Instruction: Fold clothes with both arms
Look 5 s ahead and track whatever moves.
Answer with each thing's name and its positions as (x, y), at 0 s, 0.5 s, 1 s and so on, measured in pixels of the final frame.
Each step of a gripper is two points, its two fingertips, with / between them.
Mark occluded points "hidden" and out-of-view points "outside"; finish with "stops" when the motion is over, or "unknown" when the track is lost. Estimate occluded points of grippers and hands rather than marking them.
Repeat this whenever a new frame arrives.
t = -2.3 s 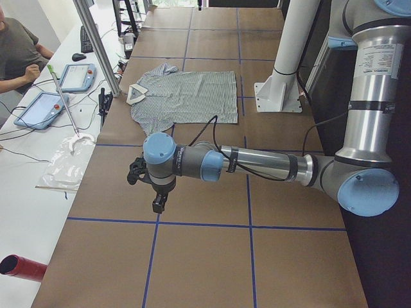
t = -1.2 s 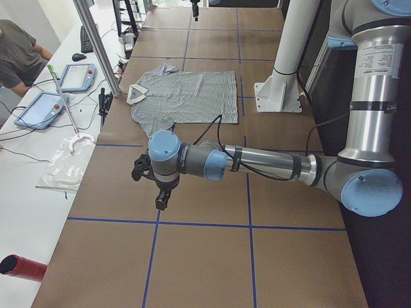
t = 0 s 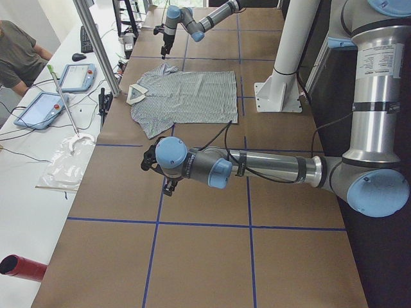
robot's left gripper: (172, 189)/(182, 168) (172, 188)/(182, 168) (172, 188)/(182, 168) (172, 188)/(182, 168) (172, 188)/(182, 167) (172, 188)/(182, 167) (171, 187)/(182, 166) (159, 168)/(169, 150) (155, 142)/(160, 128) (151, 141)/(153, 129) (149, 143)/(150, 133)
robot's right gripper: (165, 61)/(169, 56) (164, 64)/(168, 59) (165, 65)/(168, 61) (166, 64)/(166, 64) (163, 65)/(163, 65) (162, 73)/(162, 73) (159, 79)/(159, 79) (156, 79)/(157, 77) (157, 74)/(162, 68) (166, 66)/(170, 61) (166, 65)/(171, 60)

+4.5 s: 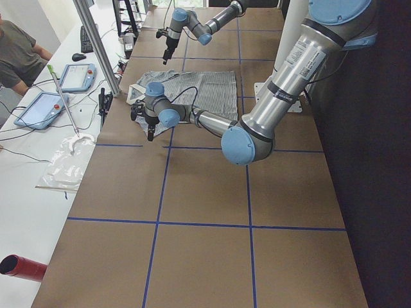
robot's left gripper: (151, 141)/(153, 129) (149, 143)/(150, 133) (148, 141)/(150, 133) (151, 140)/(152, 134) (151, 132)/(151, 132) (154, 115)/(154, 115) (161, 105)/(161, 105) (158, 106)/(158, 105) (159, 105)/(158, 97) (174, 104)/(173, 94) (182, 106)/(182, 95)
robot's right gripper: (166, 66)/(170, 61) (166, 65)/(171, 60) (166, 64)/(170, 59) (166, 64)/(170, 59) (166, 64)/(171, 59) (167, 64)/(172, 59) (168, 64)/(172, 59) (168, 64)/(173, 59) (170, 64)/(175, 59) (195, 69)/(201, 65) (228, 74)/(234, 70)

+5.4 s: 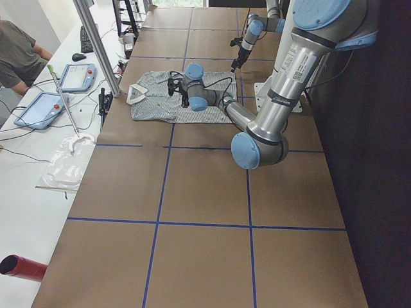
robot's left gripper: (183, 106)/(183, 96) (183, 107)/(182, 96) (183, 108)/(183, 97) (183, 108)/(183, 98) (183, 108)/(183, 98) (184, 106)/(183, 95) (202, 111)/(201, 100) (222, 119)/(221, 110) (231, 125)/(229, 117) (235, 125)/(234, 119) (237, 125)/(236, 120)
robot's right gripper: (233, 73)/(239, 70) (233, 75)/(239, 71) (232, 75)/(237, 71) (231, 75)/(236, 72) (232, 75)/(235, 73) (233, 75)/(233, 74) stops

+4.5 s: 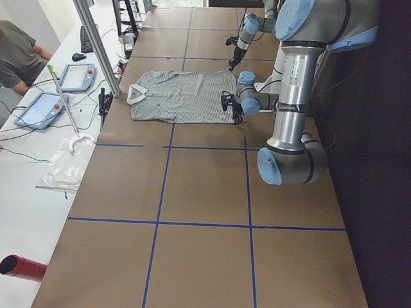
striped polo shirt: (184, 97) (184, 97) (186, 96) (191, 95) (196, 94) (190, 94) (183, 95) (176, 96) stops
robot's left gripper: (235, 125)/(234, 119) (237, 125)/(236, 120) (239, 121)/(238, 121) (245, 111)/(245, 111) (249, 100)/(249, 100) (220, 95)/(220, 95) (183, 103)/(183, 103) (161, 112)/(161, 112) (155, 117)/(155, 117) (155, 116)/(155, 116) (155, 110)/(155, 110)
robot's right gripper: (231, 72)/(231, 72) (231, 72)/(231, 72) (231, 72)/(231, 72) (240, 69)/(240, 69) (245, 60)/(245, 60) (224, 59)/(224, 59) (194, 62)/(194, 62) (170, 67)/(170, 67) (164, 69)/(164, 69) (164, 70)/(164, 70) (168, 68)/(168, 68)

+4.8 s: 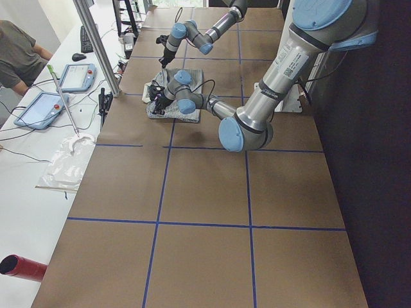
robot's left gripper: (155, 114)/(155, 113) (159, 106)/(159, 106) (163, 105)/(163, 105) (158, 110)/(158, 110) (153, 111)/(153, 111) (152, 113)/(152, 113) (152, 113)/(152, 113) (152, 111)/(152, 109) (157, 108)/(157, 105) stops
robot's right gripper: (165, 69)/(165, 69) (176, 66)/(176, 66) (180, 64)/(180, 64) (172, 65)/(172, 65) (167, 66)/(167, 66) (166, 68)/(166, 68) (164, 70)/(167, 68) (164, 65)/(169, 63) (184, 63)/(190, 61) (196, 68)/(202, 66) (199, 73)/(205, 71)

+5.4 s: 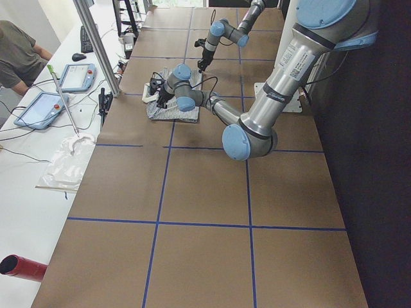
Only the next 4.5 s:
striped polo shirt: (174, 96) (190, 92) (206, 87) (221, 83) (222, 83) (222, 83) (222, 83) (220, 84) (215, 87) (211, 90)
robot's left gripper: (158, 108)/(158, 104) (158, 107)/(158, 104) (159, 104)/(159, 100) (166, 94)/(166, 88) (190, 93)/(189, 87) (212, 106)/(210, 98) (220, 112)/(218, 105) (221, 114)/(218, 108) (218, 113)/(217, 113) (197, 112)/(197, 111)
robot's right gripper: (200, 74)/(204, 72) (203, 73)/(203, 73) (228, 68)/(228, 68) (260, 67)/(261, 67) (249, 64)/(253, 60) (219, 56)/(227, 53) (212, 55)/(221, 53) stops

